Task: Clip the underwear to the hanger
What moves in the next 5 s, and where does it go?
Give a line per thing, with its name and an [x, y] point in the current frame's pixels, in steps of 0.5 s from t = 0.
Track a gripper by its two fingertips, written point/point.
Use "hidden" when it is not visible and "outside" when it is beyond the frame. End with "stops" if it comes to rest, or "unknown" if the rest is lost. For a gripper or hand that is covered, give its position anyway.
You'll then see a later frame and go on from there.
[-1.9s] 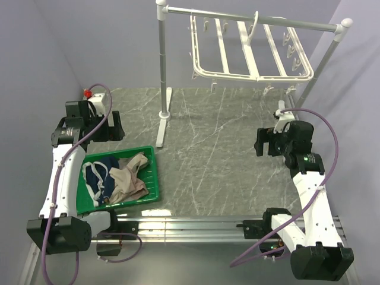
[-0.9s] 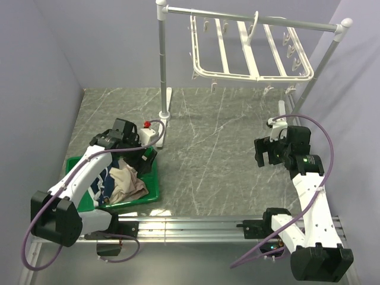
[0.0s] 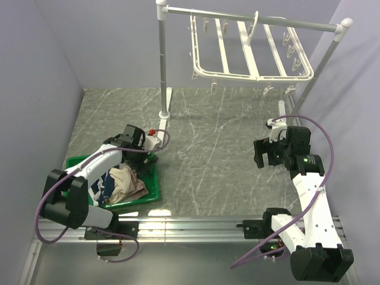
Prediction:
taupe underwear with beige waistband: [133, 163] [137, 160] [145, 155] [164, 160] [193, 170] [205, 172] [211, 173] [218, 170] [223, 167] [227, 164] [227, 164]
robot's left gripper: [133, 161]/[145, 174] [141, 157]/[141, 157] [146, 147]/[146, 147] [166, 147]/[166, 147] [199, 159]/[199, 159] [210, 162]/[210, 162] [212, 159]/[212, 165] [177, 171]/[178, 186] [185, 179]/[188, 192] [198, 189]/[199, 194] [203, 188]/[204, 193]
robot's right gripper: [255, 158]/[275, 152] [253, 159]/[272, 153] [249, 156]/[264, 148] [245, 155]/[254, 144] [230, 158]/[235, 146] [214, 165]/[217, 153] [215, 157]/[215, 157] [226, 153]/[226, 153] [236, 145]/[236, 145] stops

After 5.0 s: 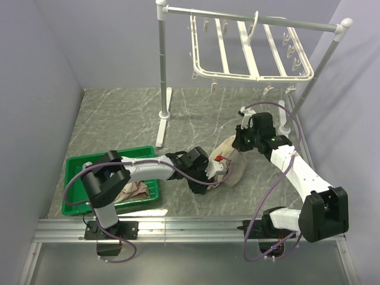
taupe underwear with beige waistband: [227, 164] [227, 163] [227, 162] [226, 156] [227, 160] [226, 153] [209, 175] [209, 182] [209, 183] [217, 173] [226, 170]
robot's left gripper: [203, 188]/[204, 193] [204, 185]/[207, 191] [202, 181]/[202, 181] [197, 161]/[197, 161] [185, 164]/[185, 164] [184, 151]/[184, 151] [170, 176]/[166, 190] [174, 180]/[173, 187] [174, 176]/[175, 189] [173, 174]/[174, 185] [196, 175]/[195, 188]
robot's right gripper: [234, 145]/[234, 145] [234, 144]/[234, 144] [235, 143]/[235, 143] [241, 136]/[241, 136] [247, 143]/[247, 143] [245, 138]/[245, 138] [240, 193]/[241, 170] [232, 170]/[233, 163] [212, 161]/[214, 152] [220, 151]/[220, 151] [252, 165]/[252, 165]

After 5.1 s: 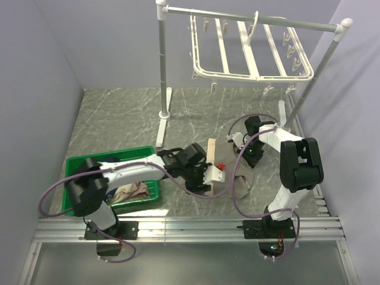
taupe underwear with beige waistband: [229, 170] [229, 170] [225, 175] [221, 177] [217, 179] [210, 177] [206, 176] stops
robot's left gripper: [203, 181]/[202, 194] [212, 194]/[212, 198] [186, 183]/[185, 185] [183, 168]/[180, 179] [180, 182]/[180, 191] [184, 158]/[185, 164] [177, 154]/[180, 166] [179, 128]/[187, 145] [199, 100]/[210, 116] [209, 90]/[224, 103] [216, 86]/[219, 89]
robot's right gripper: [252, 168]/[252, 168] [253, 173]/[253, 173] [251, 185]/[251, 183] [239, 158]/[242, 154] [229, 162]/[232, 160] [238, 178]/[240, 177] [234, 170]/[238, 165] [237, 162]/[247, 149] [238, 113]/[253, 102] [239, 93]/[254, 88] [232, 92]/[247, 86]

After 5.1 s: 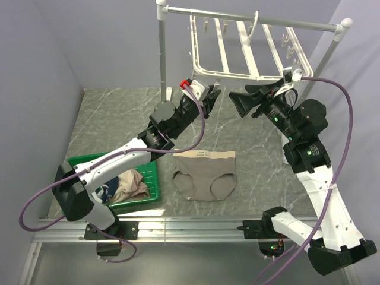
taupe underwear with beige waistband: [205, 175] [205, 175] [205, 175] [205, 175] [205, 175] [205, 175] [205, 175] [210, 175] [211, 176] [203, 173] [200, 161]
robot's left gripper: [216, 87]/[220, 90] [219, 96]/[222, 100] [220, 98]/[222, 101] [219, 100]/[224, 108] [189, 138]/[199, 147] [172, 165]/[187, 166] [173, 163]/[190, 164] [178, 158]/[193, 160] [201, 158]/[201, 158] [191, 157]/[191, 157] [198, 143]/[198, 143]
robot's right gripper: [230, 92]/[245, 85] [221, 92]/[235, 85] [217, 95]/[229, 88] [220, 91]/[221, 90] [222, 89]/[222, 89] [222, 89]/[222, 89] [223, 89]/[223, 89] [223, 89]/[223, 89] [223, 89]/[223, 89] [223, 90]/[223, 90] [223, 93]/[223, 93]

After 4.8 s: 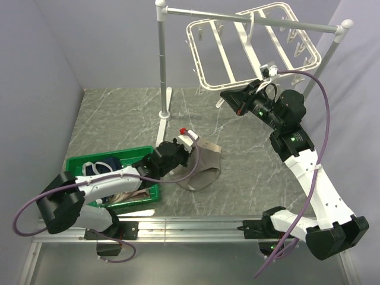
taupe underwear with beige waistband: [198, 164] [204, 153] [208, 139] [210, 137] [209, 137] [209, 138] [211, 136] [214, 133] [214, 132] [214, 131] [210, 129]
robot's left gripper: [194, 148]/[194, 148] [203, 134]/[203, 134] [208, 119]/[208, 119] [209, 118]/[209, 118] [210, 118]/[210, 118] [210, 118]/[210, 118] [212, 114]/[212, 114] [215, 112]/[215, 112] [216, 111]/[216, 111] [216, 109]/[217, 110] [204, 105]/[210, 112]
robot's right gripper: [223, 92]/[223, 92] [223, 92]/[223, 92] [222, 93]/[222, 93] [221, 92]/[221, 92] [221, 92]/[221, 92] [221, 92]/[221, 92] [220, 92]/[220, 92] [220, 92]/[220, 92] [218, 94]/[221, 92] [213, 99]/[223, 95] [217, 112]/[230, 105]

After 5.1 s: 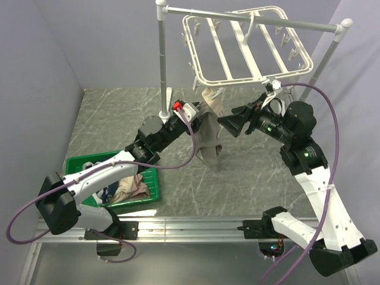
taupe underwear with beige waistband: [209, 129] [208, 122] [199, 116] [198, 112] [200, 108] [193, 110] [195, 112] [195, 113] [193, 114] [197, 120] [200, 122]
robot's left gripper: [199, 103]/[208, 112] [184, 100]/[195, 110] [185, 113]/[199, 126] [186, 116]/[201, 120] [183, 115]/[198, 117] [176, 116]/[195, 120] [190, 118]/[210, 119] [189, 117]/[189, 117] [195, 122]/[195, 122] [200, 127]/[200, 127] [202, 130]/[202, 130]
robot's right gripper: [219, 118]/[232, 110] [225, 147]/[238, 135] [228, 153]/[240, 147] [226, 149]/[236, 147] [224, 146]/[233, 145] [223, 146]/[233, 146] [221, 141]/[230, 144] [219, 137]/[228, 140] [215, 137]/[223, 138] [215, 130]/[220, 136] [216, 126]/[218, 135]

